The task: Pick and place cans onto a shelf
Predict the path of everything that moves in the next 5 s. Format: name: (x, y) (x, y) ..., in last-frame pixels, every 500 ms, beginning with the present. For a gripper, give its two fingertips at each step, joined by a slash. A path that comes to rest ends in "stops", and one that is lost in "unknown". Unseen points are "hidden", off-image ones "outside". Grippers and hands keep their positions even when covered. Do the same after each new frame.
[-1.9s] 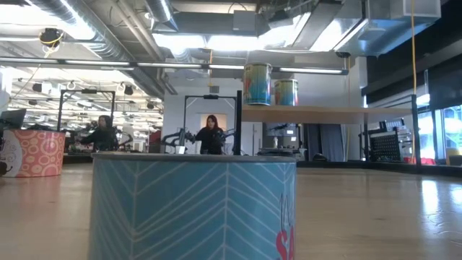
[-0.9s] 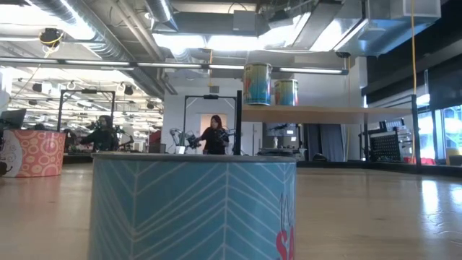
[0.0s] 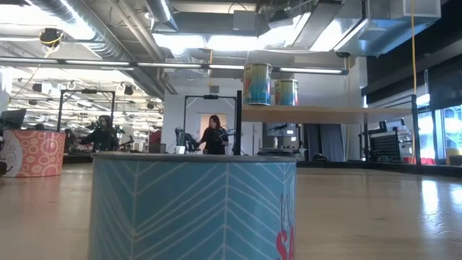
green and blue peas can: hidden (65, 41) (140, 86) (160, 130) (156, 142) stops
robot's left gripper: outside (78, 28)/(78, 28) (152, 60)/(152, 60) (158, 111)/(158, 111) (158, 117)/(158, 116) (156, 116)/(156, 115) (162, 96)/(163, 94) (158, 39)/(158, 37) outside (86, 9)/(85, 6) (69, 17)/(67, 13)
robot's right gripper: outside outside outside outside outside outside outside outside outside outside (190, 16)/(191, 20)

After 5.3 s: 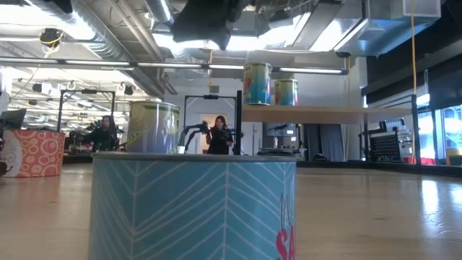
green and blue peas can: (152, 142) (152, 142) (152, 142) (152, 142) (149, 141) (151, 140) (153, 134) (154, 129) (156, 134) (159, 141) (163, 141)
robot's right gripper: (172, 31)/(174, 40) (165, 63)/(172, 72) (162, 102)/(170, 108) (167, 108)/(174, 114) (165, 116)/(172, 121) (167, 118)/(171, 121) (171, 123)/(172, 123) (170, 124)/(171, 124) (163, 106)/(163, 106) (169, 109)/(169, 109) (173, 112)/(173, 112)

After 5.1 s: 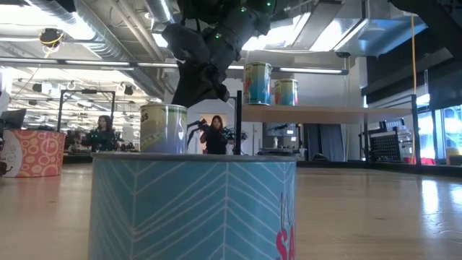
green and blue peas can: (163, 142) (162, 142) (162, 142) (162, 142) (160, 141) (157, 141) (153, 141) (165, 135) (181, 128) (195, 90) (233, 47)
robot's right gripper: (172, 112)/(173, 112) (170, 110)/(173, 112) (180, 73)/(183, 76) (175, 82)/(179, 87) (176, 103)/(179, 107) (173, 112)/(176, 115) (168, 123)/(171, 125) (170, 123)/(170, 123) (186, 109)/(186, 109) (197, 72)/(197, 72) (232, 25)/(232, 25)

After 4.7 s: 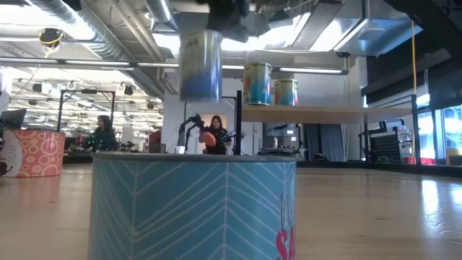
green and blue peas can: (201, 66) (254, 35) (275, 17) (284, 37) (292, 56) (295, 78) (294, 84) stops
robot's left gripper: (79, 10)/(77, 6) (79, 10)/(77, 6) (79, 10)/(77, 6) (80, 10)/(79, 6) (81, 10)/(80, 7) (85, 12)/(84, 9) (85, 12)/(84, 9) (85, 12)/(84, 9) (85, 12)/(84, 9) (75, 9)/(72, 6) (53, 5)/(53, 3)
robot's right gripper: (205, 48)/(205, 48) (255, 17)/(255, 17) outside (285, 12)/(285, 12) (292, 33)/(292, 33) (294, 64)/(294, 64) (294, 71)/(294, 71) (294, 72)/(295, 72) (290, 61)/(291, 62) (273, 6)/(273, 6) outside

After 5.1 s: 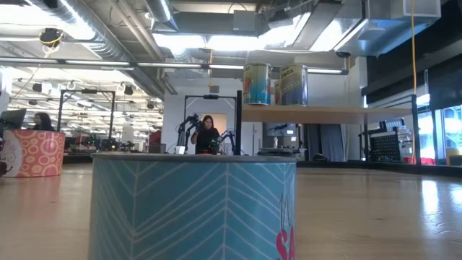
pink can with circle pattern: (32, 153) (32, 153) (32, 153) (32, 153) (32, 153) (31, 153) (23, 153) (22, 152) (40, 152) (127, 103) (189, 85)
robot's left gripper: (52, 7)/(51, 4) (40, 23)/(43, 20) (46, 56)/(48, 55) (63, 89)/(67, 91) (40, 114)/(45, 116) (47, 122)/(52, 125) (36, 138)/(40, 140) (32, 141)/(34, 143) (45, 138)/(45, 138) (103, 90)/(103, 90) (181, 66)/(181, 66)

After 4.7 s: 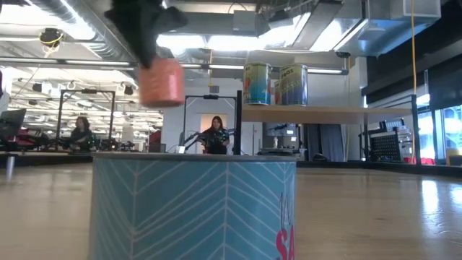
pink can with circle pattern: (162, 83) (208, 86) (205, 141) (201, 150) (215, 134) (223, 140) (226, 154) stops
robot's left gripper: (148, 70)/(148, 70) (190, 74)/(190, 74) (190, 132)/(190, 132) (190, 140)/(188, 140) (213, 114)/(211, 114) (220, 113)/(219, 113) (224, 118)/(222, 118) (203, 38)/(203, 38) outside outside outside
robot's right gripper: outside outside outside outside outside outside outside outside outside outside (234, 0)/(229, 9)

